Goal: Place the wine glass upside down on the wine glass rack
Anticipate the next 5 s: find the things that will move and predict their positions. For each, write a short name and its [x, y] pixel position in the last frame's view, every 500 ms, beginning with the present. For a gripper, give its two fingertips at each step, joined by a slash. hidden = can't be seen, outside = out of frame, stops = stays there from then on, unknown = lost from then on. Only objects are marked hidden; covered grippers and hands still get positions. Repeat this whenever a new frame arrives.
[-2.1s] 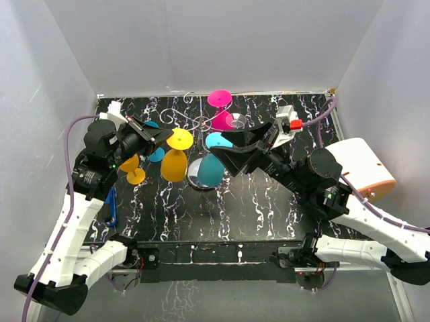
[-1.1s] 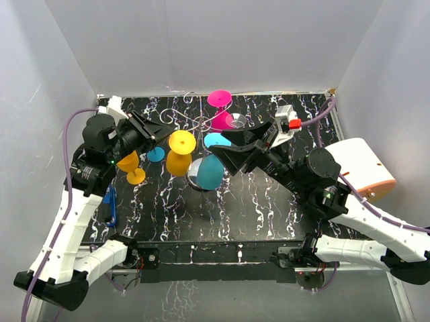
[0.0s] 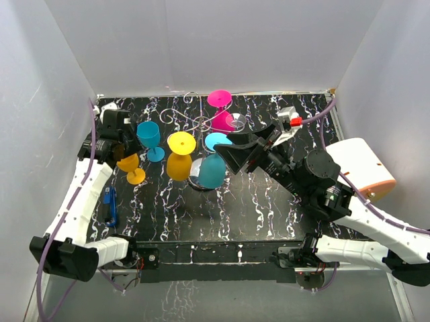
yellow wine glass: [130, 166] [130, 166] [128, 168] [118, 152] [109, 135] [104, 118] [113, 103] [122, 102] [129, 103] [133, 101] [137, 108]
robot's left gripper: [128, 150]/[135, 146] [131, 154]/[137, 151] [133, 157]/[134, 157] [117, 152]/[118, 151] [105, 136]/[106, 135] [98, 117]/[99, 116] [107, 108]/[108, 107] [115, 107]/[116, 107] [123, 111]/[124, 111] [122, 114]/[129, 116] [102, 132]/[115, 125]
robot's right gripper: [214, 145]/[226, 135] [211, 147]/[223, 138] [207, 148]/[219, 139] [199, 146]/[210, 138] [167, 144]/[174, 137] [150, 114]/[156, 119] [140, 104]/[143, 113] [146, 92]/[146, 101] [148, 90]/[148, 95] [150, 87]/[150, 89] [155, 83]/[156, 83]

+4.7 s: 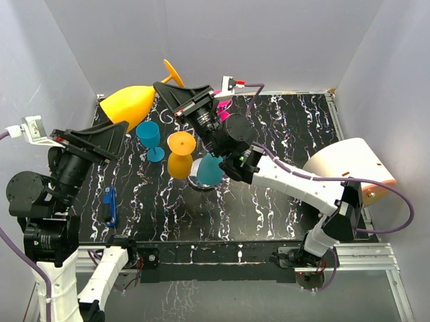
yellow wine glass: [136, 101] [137, 114] [137, 122] [136, 126] [135, 130] [136, 131] [132, 126] [134, 130] [145, 137] [155, 138] [162, 133]
robot's left gripper: [113, 121]/[125, 120] [82, 136]/[95, 124] [112, 110]/[116, 100] [127, 105]/[128, 95] [135, 106]/[136, 102] [130, 108]/[131, 106] [126, 105]/[126, 105] [121, 105]/[122, 104] [139, 116]/[139, 115] [148, 116]/[148, 115] [154, 112]/[154, 111]
robot's right gripper: [156, 84]/[156, 85] [150, 91]/[152, 90] [140, 109]/[141, 107] [135, 118]/[136, 116] [132, 123]/[133, 121] [134, 126]/[135, 124] [134, 129]/[139, 121] [155, 139]/[165, 119] [201, 150]/[210, 132] [229, 148]/[238, 135] [231, 146]/[240, 136]

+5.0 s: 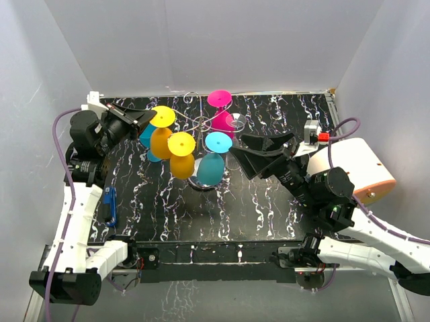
yellow wine glass: [162, 133] [166, 130] [175, 131] [173, 128] [167, 126] [162, 128] [161, 129] [162, 131] [166, 131] stops
robot's left gripper: [154, 112]/[154, 111] [159, 110]/[159, 109] [170, 111]/[170, 110] [168, 107]/[169, 106] [164, 106]/[165, 105] [160, 107]/[161, 106] [159, 109]/[160, 108] [161, 112]/[162, 111] [162, 117]/[163, 115] [156, 120]/[160, 115] [134, 115]/[143, 109]

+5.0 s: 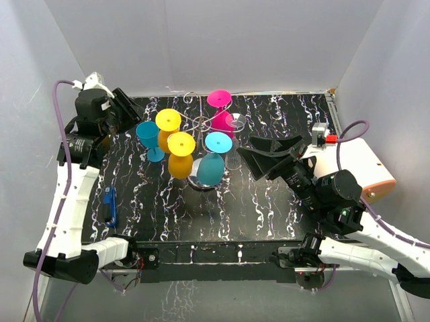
blue wine glass: [150, 140] [150, 140] [150, 140] [146, 137] [120, 112] [116, 94] [131, 96] [147, 103] [155, 102] [161, 98] [171, 87]
robot's left gripper: [133, 116]/[142, 109] [128, 132]/[140, 127] [133, 137]/[138, 135] [130, 137]/[131, 136] [99, 115]/[101, 115] [92, 99]/[93, 99] [110, 97]/[111, 97] [122, 100]/[123, 101] [126, 103]/[127, 103] [126, 102]/[130, 105] [114, 102]/[125, 106]
robot's right gripper: [238, 147]/[248, 137] [237, 147]/[247, 138] [236, 148]/[246, 139] [234, 148]/[245, 139] [214, 146]/[225, 137] [182, 120]/[191, 117] [174, 98]/[176, 105] [172, 85]/[172, 93] [172, 87]/[172, 90] [174, 82]/[174, 84] [192, 68]/[193, 69]

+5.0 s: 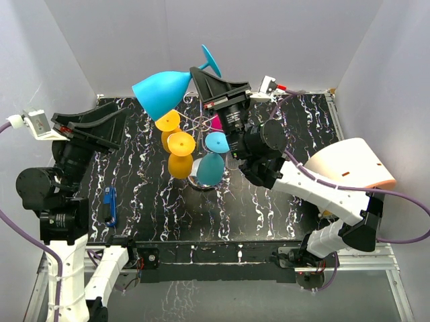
blue wine glass: [171, 87] [154, 104] [139, 124] [136, 130] [135, 127] [133, 126] [136, 124] [144, 115] [153, 106] [163, 104] [175, 108]
robot's left gripper: [114, 102]/[125, 106] [90, 95]/[94, 87] [124, 89]/[121, 77] [123, 94]/[123, 86] [122, 100]/[123, 94] [126, 104]/[126, 102] [121, 101]/[121, 100] [126, 80]/[126, 79] [151, 75]/[151, 74] [166, 82]/[166, 81] [175, 88]/[175, 87]
robot's right gripper: [192, 68]/[192, 69] [167, 82]/[169, 81] [142, 109]/[144, 107] [132, 122]/[135, 120] [133, 118]/[135, 116] [128, 120]/[131, 117] [126, 123]/[137, 112] [157, 126]/[169, 112] [204, 137]/[214, 125] [218, 147]/[226, 137] [216, 148]/[224, 139]

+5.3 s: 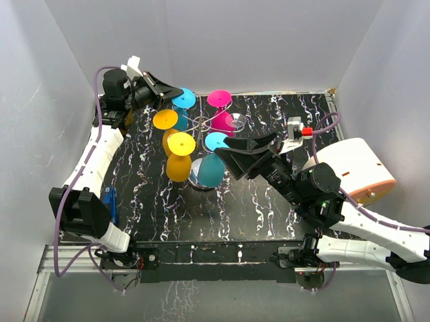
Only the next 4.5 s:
blue wine glass: [181, 111] [183, 109] [187, 108] [190, 106] [190, 103] [187, 102] [183, 105] [180, 107] [181, 108] [183, 110]
robot's left gripper: [182, 92]/[182, 91] [186, 89]/[186, 89] [192, 88]/[192, 87] [193, 86]/[193, 85] [192, 81]/[192, 80] [189, 80]/[190, 80] [186, 85]/[186, 85] [183, 86]/[183, 85] [180, 89]/[182, 87] [177, 93]/[180, 91]

